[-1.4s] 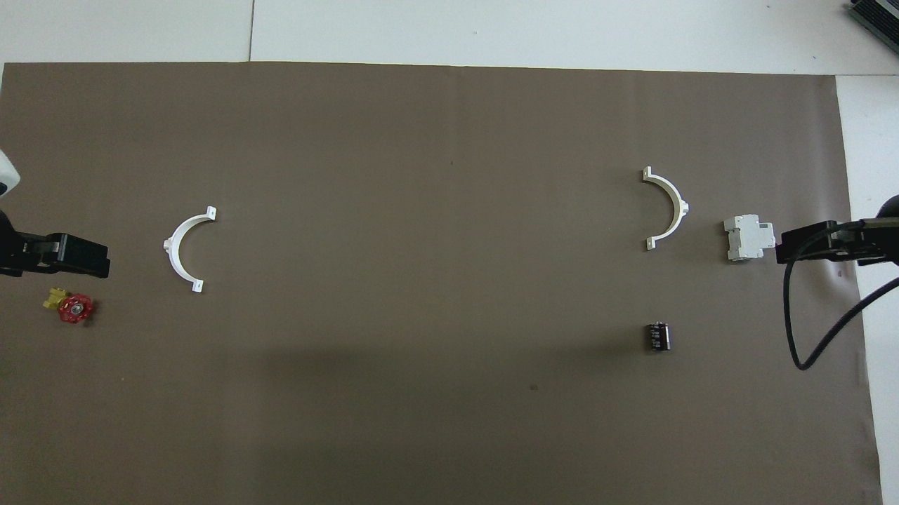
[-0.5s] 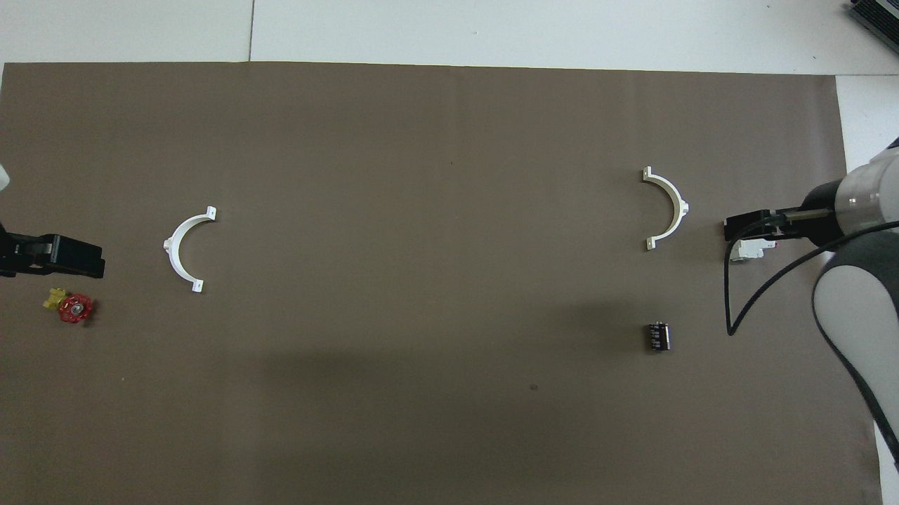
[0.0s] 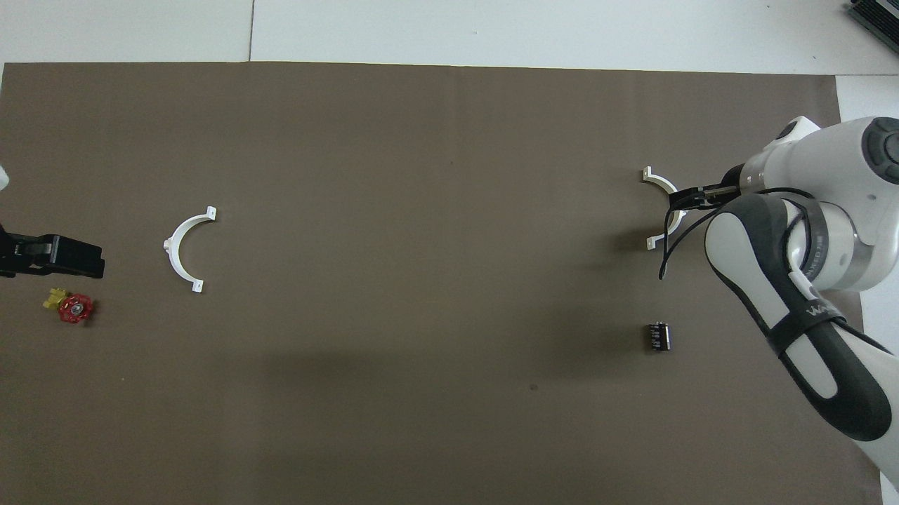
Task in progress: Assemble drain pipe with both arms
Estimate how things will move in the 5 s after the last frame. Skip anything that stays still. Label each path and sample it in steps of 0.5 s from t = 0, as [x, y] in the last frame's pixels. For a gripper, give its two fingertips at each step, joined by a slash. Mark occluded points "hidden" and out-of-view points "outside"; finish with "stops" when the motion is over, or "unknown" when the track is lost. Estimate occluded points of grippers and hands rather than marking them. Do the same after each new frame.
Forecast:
white half-ring pipe clamp: [666, 208] [666, 209] [667, 210] [656, 210] [592, 210] [520, 222] [462, 247] [444, 261] stops
robot's right gripper: [728, 198]/[677, 203] [715, 202]/[673, 208] [703, 204]/[674, 207] [691, 203]/[681, 204] [645, 192]/[634, 192] [529, 227]/[518, 227] [486, 248]/[475, 247] [466, 260]/[455, 260] [479, 257]/[442, 255] [578, 211]/[522, 203] [741, 199]/[677, 194]

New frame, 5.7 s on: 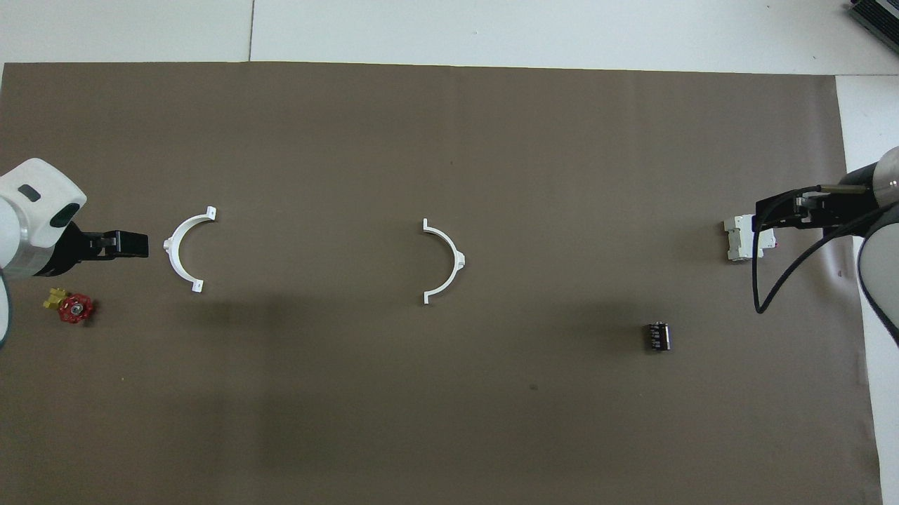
robot's left gripper: [137, 246]/[73, 252] [173, 242]/[119, 253] [183, 244]/[132, 255] [185, 244]/[134, 256] [188, 240]/[138, 252] [183, 239]/[143, 246] [182, 237]/[141, 237] [184, 238]/[143, 239] [179, 239]/[153, 239] [173, 239]/[162, 239] [178, 233]/[167, 234]
robot's right gripper: [827, 228]/[759, 223] [819, 232]/[751, 227] [825, 231]/[756, 228] [830, 231]/[761, 228] [839, 242]/[767, 240] [850, 236]/[776, 233] [859, 230]/[784, 227] stops

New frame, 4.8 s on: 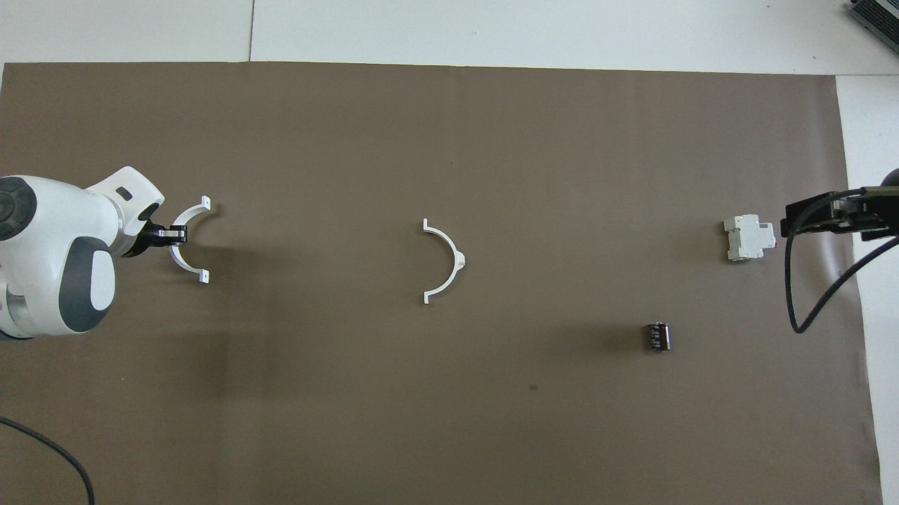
white half-ring pipe clamp: [187, 240] [218, 233] [276, 237] [334, 242] [368, 242] [391, 251] stops
robot's left gripper: [171, 235]/[159, 236] [204, 232]/[192, 233] [267, 236]/[256, 238] [326, 241]/[315, 243] [356, 241]/[345, 243] [379, 248]/[368, 250] [380, 257]/[369, 258] [378, 255]/[367, 255] stops

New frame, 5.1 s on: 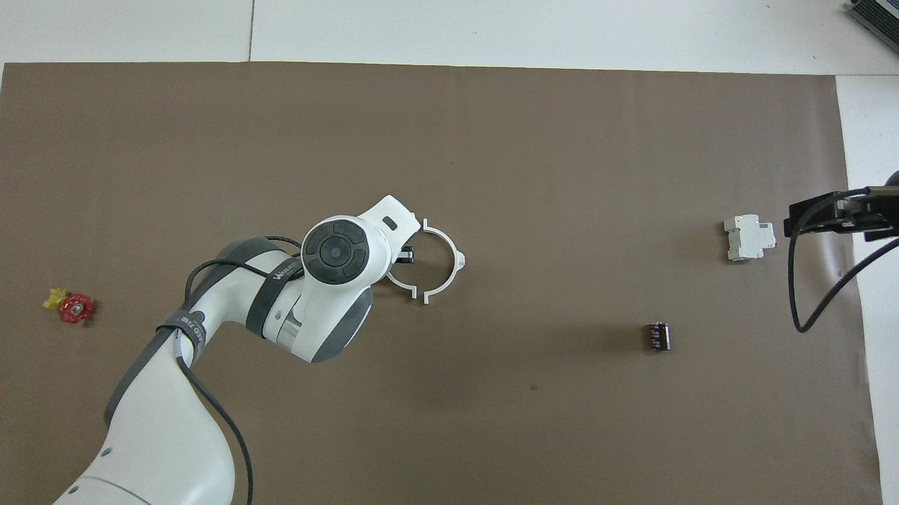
robot's left gripper: [384, 251]/[373, 251] [389, 251]/[378, 252] [388, 252]/[378, 252] [389, 252]/[378, 252] [389, 252]/[378, 252] [389, 251]/[378, 251] [400, 251]/[367, 251] [401, 250]/[366, 252] [402, 249]/[362, 251] [395, 248]/[353, 251] [366, 241]/[322, 246]

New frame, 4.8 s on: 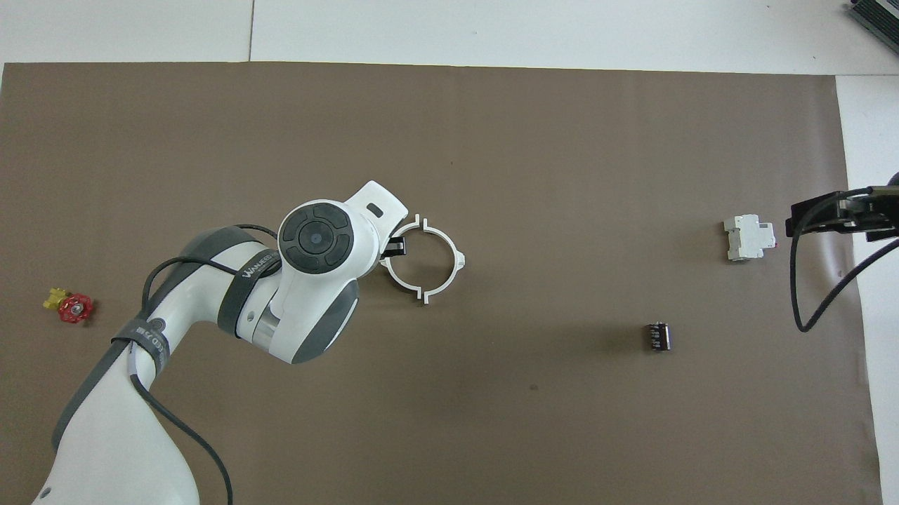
robot's left gripper: [385, 245]/[343, 249] [316, 234]/[259, 237] [176, 236]/[106, 240] [128, 260]/[52, 265] [116, 266]/[38, 272] [105, 279]/[25, 285] [98, 283]/[14, 288] [93, 283]/[9, 288] [95, 285]/[12, 287] [136, 285]/[53, 286] [138, 285]/[56, 286]

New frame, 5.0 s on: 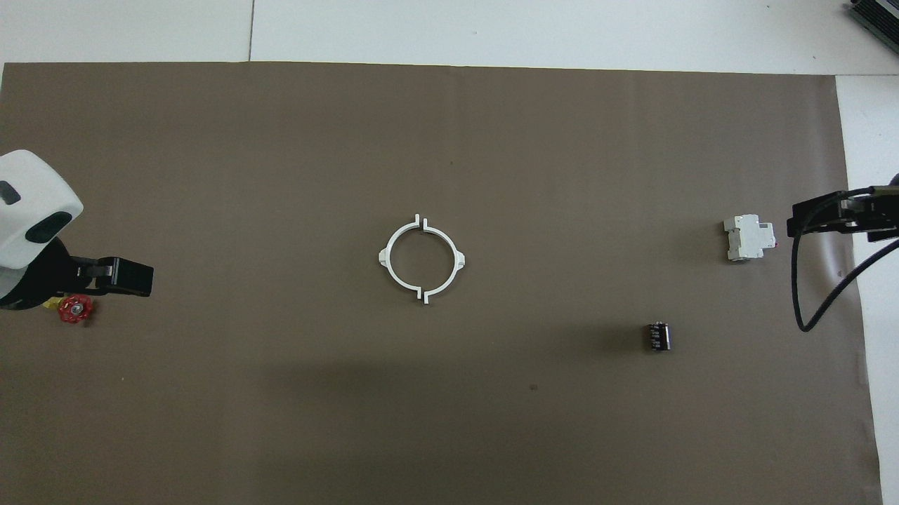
robot's left gripper: [138, 285]/[56, 286] [139, 282]/[59, 285] [132, 272]/[50, 274] [129, 267]/[46, 270] [124, 270]/[39, 272] [127, 273]/[44, 276] [134, 270]/[53, 273] [138, 269]/[58, 272] [144, 267]/[65, 271] [147, 260]/[67, 262] [146, 258]/[67, 261]

